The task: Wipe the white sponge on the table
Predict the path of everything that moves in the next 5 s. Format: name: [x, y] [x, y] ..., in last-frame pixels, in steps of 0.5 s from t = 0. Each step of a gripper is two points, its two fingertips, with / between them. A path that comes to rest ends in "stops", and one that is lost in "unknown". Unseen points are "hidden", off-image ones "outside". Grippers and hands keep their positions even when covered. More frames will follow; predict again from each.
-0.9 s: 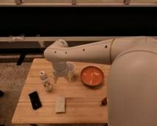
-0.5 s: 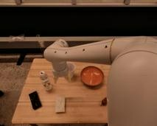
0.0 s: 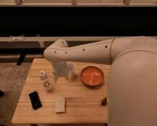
white sponge: [60, 105] [60, 105] [60, 105] [60, 105] [60, 105] [60, 105] [60, 105] [60, 105] [60, 105] [61, 105] [66, 103]
robot's right gripper: [55, 83]/[71, 81] [55, 83]/[71, 81] [55, 83]/[71, 81] [55, 83]/[71, 81] [55, 83]/[71, 82] [51, 96]/[67, 93] [51, 102]/[66, 98] [53, 103]/[67, 100] [54, 103]/[68, 101] [57, 104]/[66, 103] [65, 101]/[66, 101]

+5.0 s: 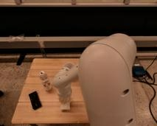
white sponge: [66, 103] [70, 97] [67, 96] [60, 98] [58, 101] [68, 101] [74, 95] [67, 93] [59, 96] [63, 101] [68, 101]
robot's right gripper: [65, 101]/[66, 101] [70, 95]/[71, 95] [70, 90]/[71, 90] [60, 93]/[61, 93] [55, 101]/[56, 100] [69, 99]/[70, 99] [77, 94]/[78, 94] [67, 90]/[69, 90] [52, 96]/[63, 94] [54, 101]/[71, 97] [61, 97]/[78, 94]

